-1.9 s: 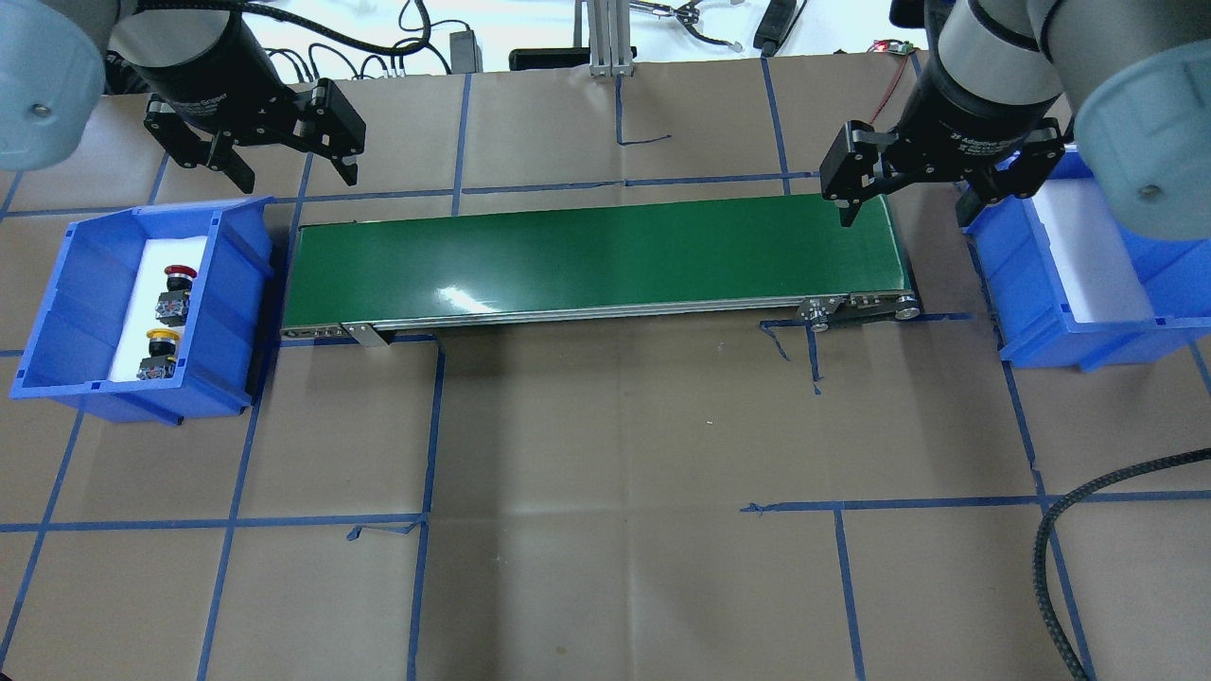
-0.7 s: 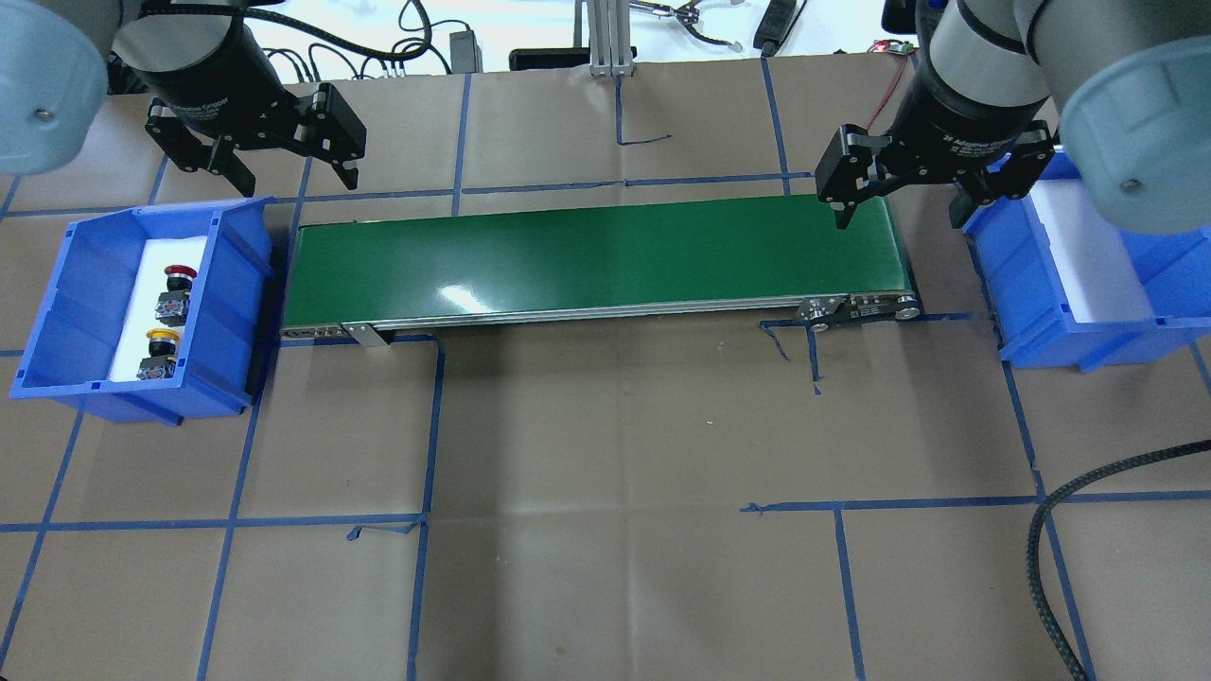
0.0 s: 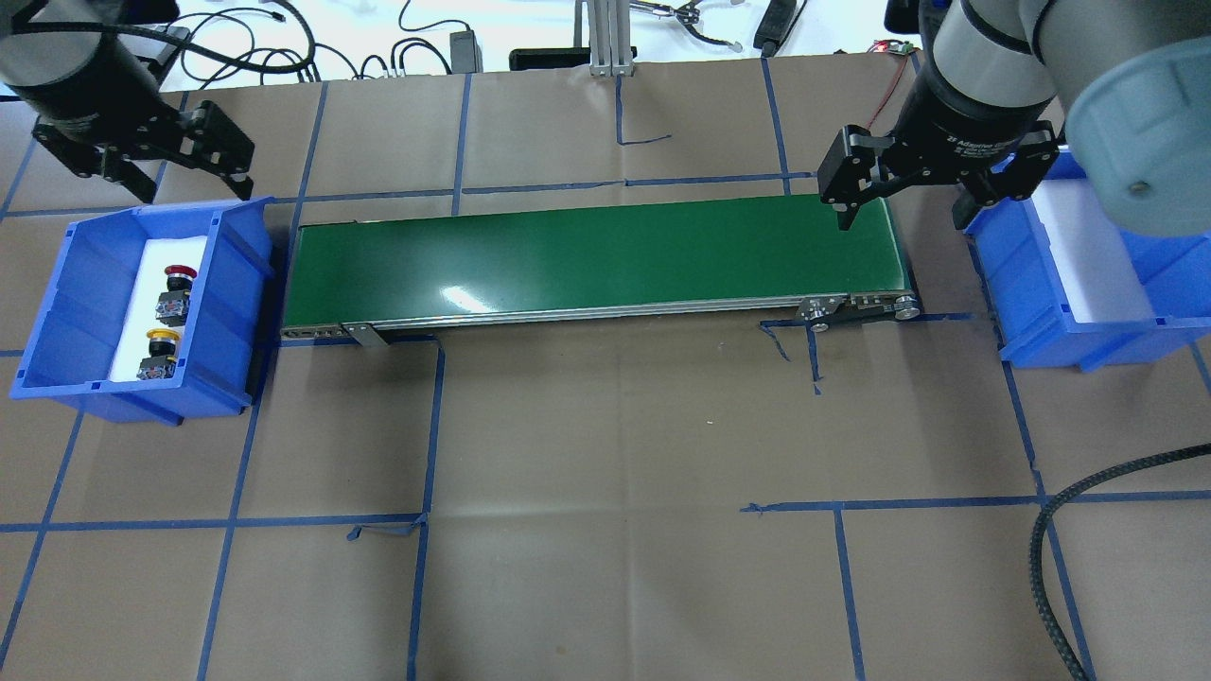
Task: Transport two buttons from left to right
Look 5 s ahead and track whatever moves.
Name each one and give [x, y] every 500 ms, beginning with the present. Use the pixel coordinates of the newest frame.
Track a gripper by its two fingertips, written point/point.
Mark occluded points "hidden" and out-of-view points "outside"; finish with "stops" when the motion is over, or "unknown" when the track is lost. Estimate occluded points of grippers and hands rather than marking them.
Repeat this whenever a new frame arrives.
yellow-capped push button: [159, 354] [159, 354] [159, 354] [159, 354] [159, 354] [159, 354] [159, 354] [138, 343] [106, 326] [71, 300] [91, 249]
robot's left gripper: [152, 196]/[241, 193] outside/[83, 225] outside/[59, 258] [40, 305]/[113, 304] [81, 336]/[151, 335] [104, 348]/[171, 347] [129, 363]/[193, 363] [147, 364]/[180, 363] [130, 347]/[158, 345] [59, 294]/[91, 292] [68, 240]/[100, 241]
robot's right gripper: [847, 219]/[952, 219] [847, 218]/[952, 218] [847, 219]/[952, 219] [849, 214]/[955, 214] [847, 215]/[952, 216] [841, 220]/[943, 221] [844, 220]/[946, 222] [842, 217]/[945, 221] [826, 221]/[929, 226] [825, 214]/[929, 219] [823, 211]/[927, 216]

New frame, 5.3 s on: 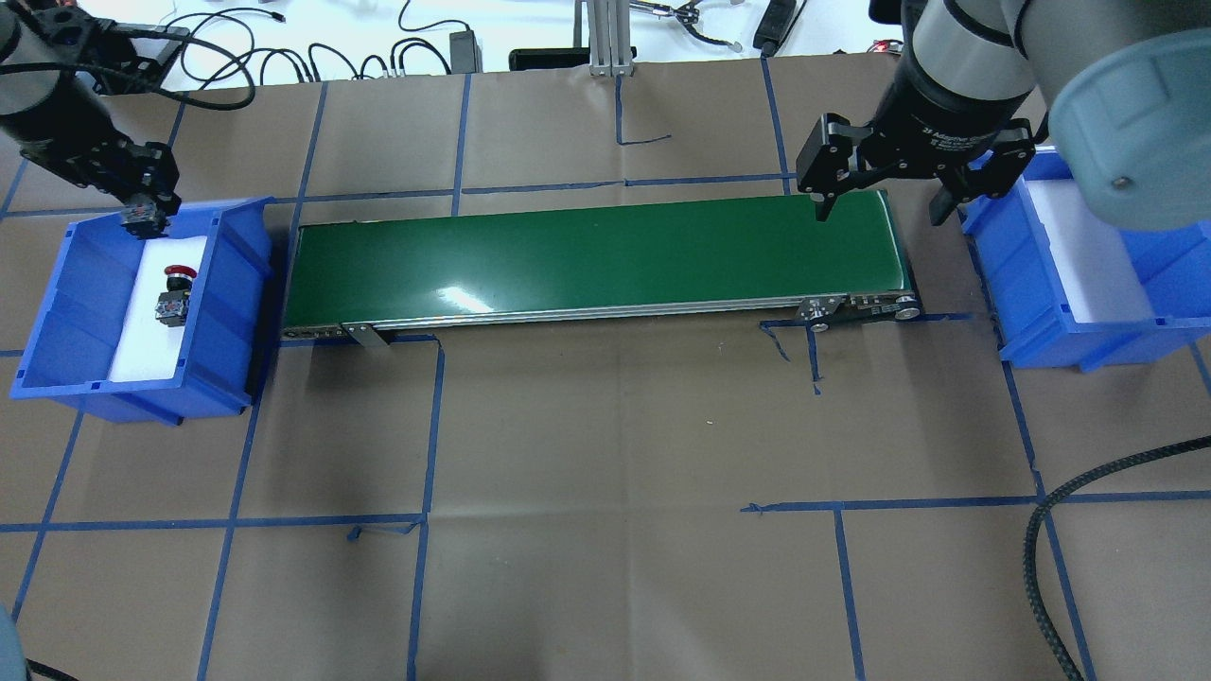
yellow-capped push button: [144, 212] [260, 225] [339, 255] [350, 265] [368, 266] [384, 265] [397, 264] [412, 263] [426, 262] [440, 261] [453, 260]
robot's left gripper: [145, 205]/[178, 208] [267, 219]/[298, 221] [332, 251]/[360, 253] [341, 264]/[370, 266] [302, 231]/[371, 235] [254, 190]/[331, 195] [175, 176]/[253, 182] [80, 207]/[155, 212] [79, 231]/[147, 231] [106, 258]/[171, 258] [139, 283]/[201, 283]

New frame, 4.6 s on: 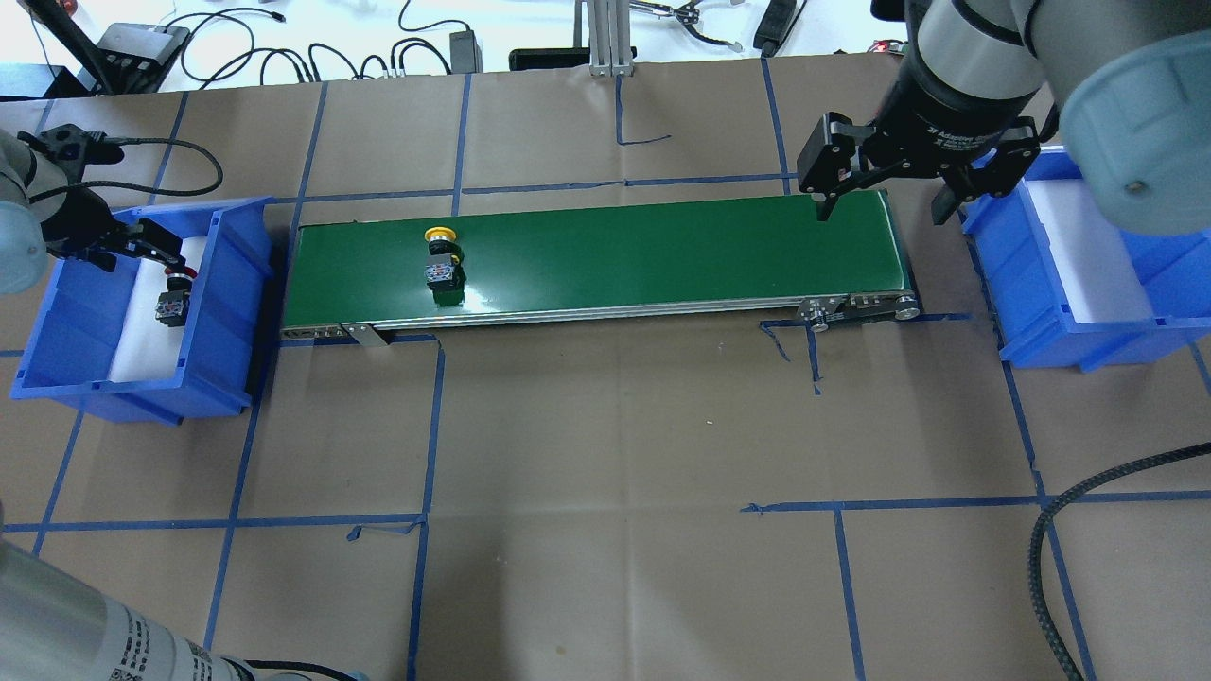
yellow-capped push button: [443, 261] [456, 260] [469, 259] [482, 258] [495, 257] [508, 256] [524, 255] [540, 254] [556, 253] [572, 252] [588, 251]
red-capped push button: [176, 295] [176, 295] [176, 295] [162, 288] [127, 271] [97, 245] [133, 221] [209, 220] [267, 230] [284, 243] [301, 256]
robot's left gripper: [114, 264]/[178, 264] [142, 284]/[203, 285] [152, 284]/[205, 284] [165, 281]/[187, 281] [128, 258]/[152, 258] [79, 232]/[105, 232] [132, 204]/[158, 205] [231, 198]/[258, 197] [261, 213]/[287, 212] [284, 234]/[308, 232] [306, 252]/[329, 250]

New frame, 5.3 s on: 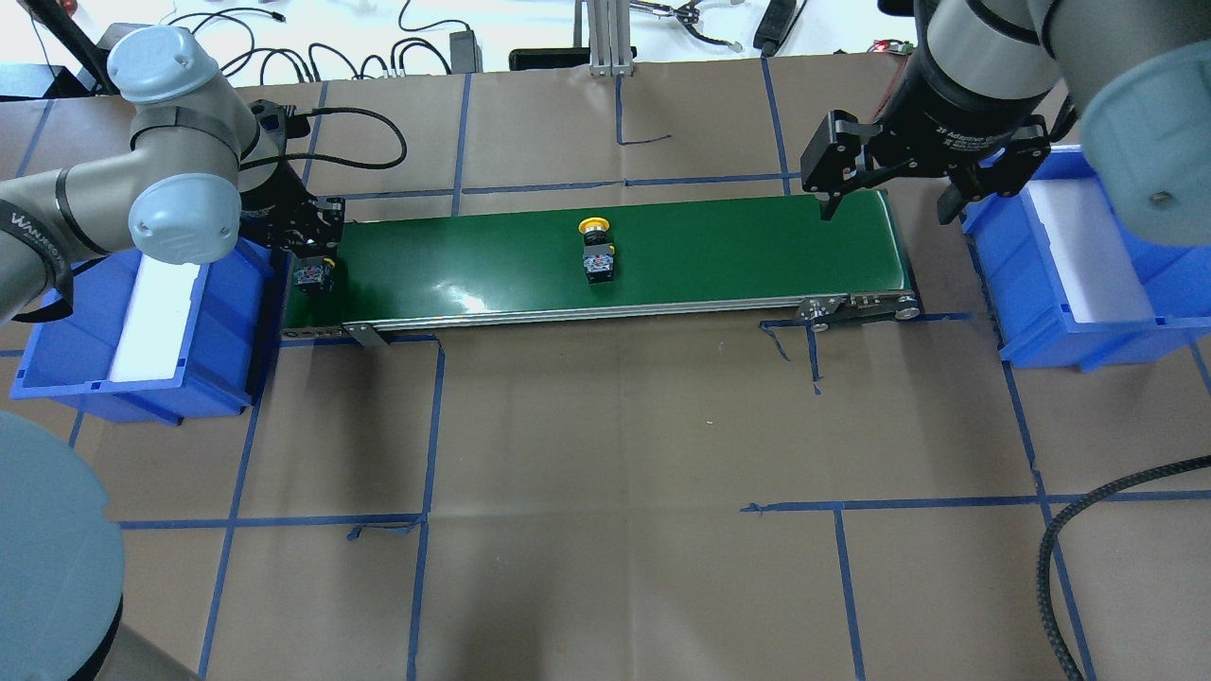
yellow-capped push button: [598, 250] [614, 249] [630, 247] [646, 246] [663, 245] [679, 244] [696, 243] [712, 242] [730, 241] [748, 240] [767, 240]
red-capped push button: [312, 265] [325, 268] [345, 266] [361, 265] [377, 264] [393, 263] [410, 262] [427, 261] [444, 260] [462, 258] [479, 257]
robot's left gripper: [309, 255]/[332, 252] [298, 249]/[341, 244] [258, 214]/[330, 207] [253, 209]/[334, 198] [256, 240]/[345, 231] [265, 252]/[354, 244] [276, 252]/[365, 245] stops
robot's right gripper: [829, 209]/[936, 214] [830, 209]/[937, 214] [829, 208]/[937, 213] [829, 209]/[936, 213] [828, 211]/[935, 216] [826, 214]/[932, 218] [801, 188]/[893, 190] [778, 169]/[859, 171] [733, 184]/[808, 186] [713, 205]/[782, 209] [729, 230]/[786, 233]

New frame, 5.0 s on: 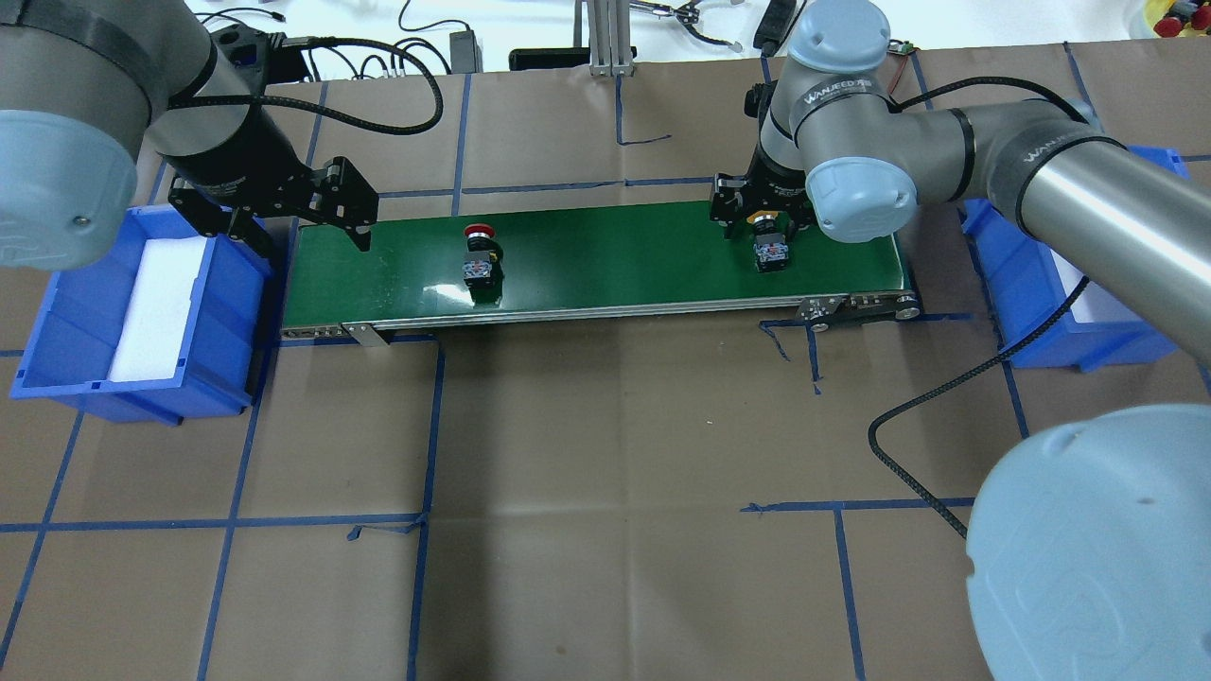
yellow-capped push button: [768, 240] [807, 220] [930, 163] [1060, 142] [1110, 204] [1116, 246] [1099, 264] [1082, 282] stops
red-capped push button: [481, 257] [498, 257] [514, 256] [531, 255] [547, 253] [563, 251] [580, 251] [596, 250] [613, 249] [629, 247] [646, 246]
robot's right gripper: [732, 231]/[786, 234] [776, 231]/[806, 234] [892, 148]/[926, 151] [1068, 120]/[1104, 119] [1096, 199]/[1130, 199] [1094, 251]/[1125, 252] [1071, 278]/[1100, 279] [1061, 275]/[1101, 277] [1080, 215]/[1153, 219] [1093, 122]/[1176, 125] [939, 74]/[1025, 72]

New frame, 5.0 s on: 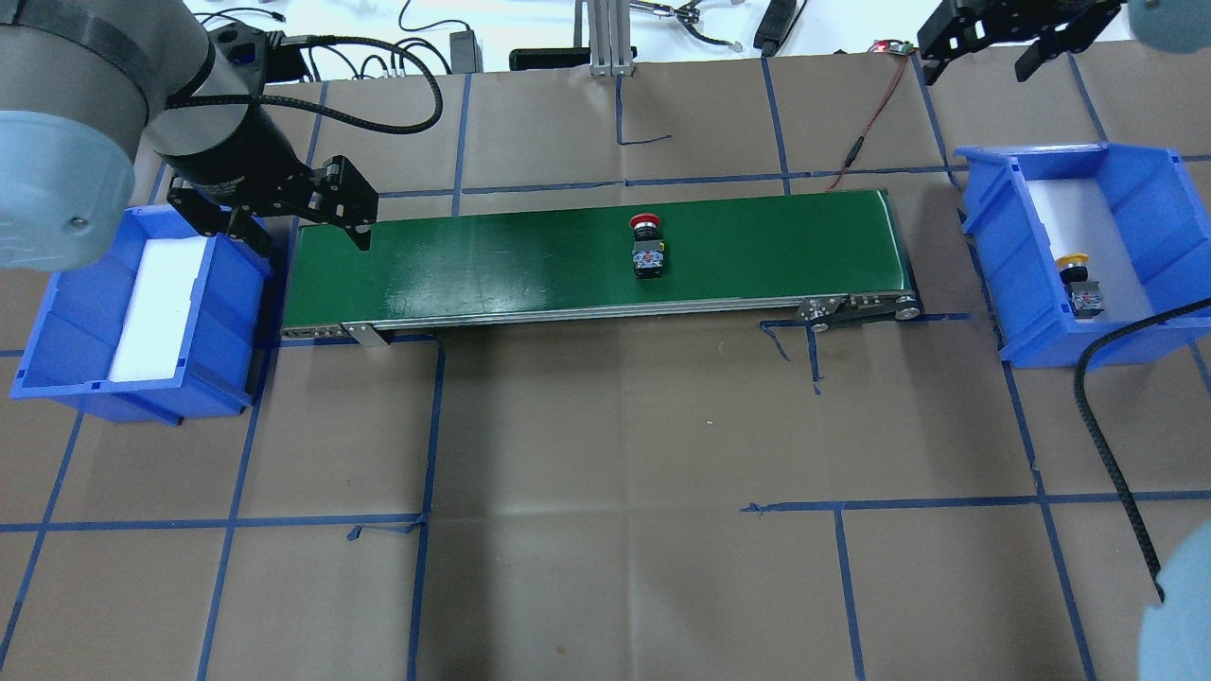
red-capped push button: [647, 246] [662, 244] [677, 244] [693, 243] [709, 241] [725, 240] [742, 240] [758, 238] [775, 238] [815, 220] [855, 199]
robot's right gripper: [932, 75]/[1018, 72] [864, 90]/[951, 77] [841, 102]/[930, 90] [828, 111]/[915, 101] [804, 134]/[885, 129] [783, 172]/[857, 173] [766, 191]/[837, 195] [739, 202]/[807, 208] [735, 229]/[801, 234] [777, 247]/[817, 248] [867, 181]/[901, 181]

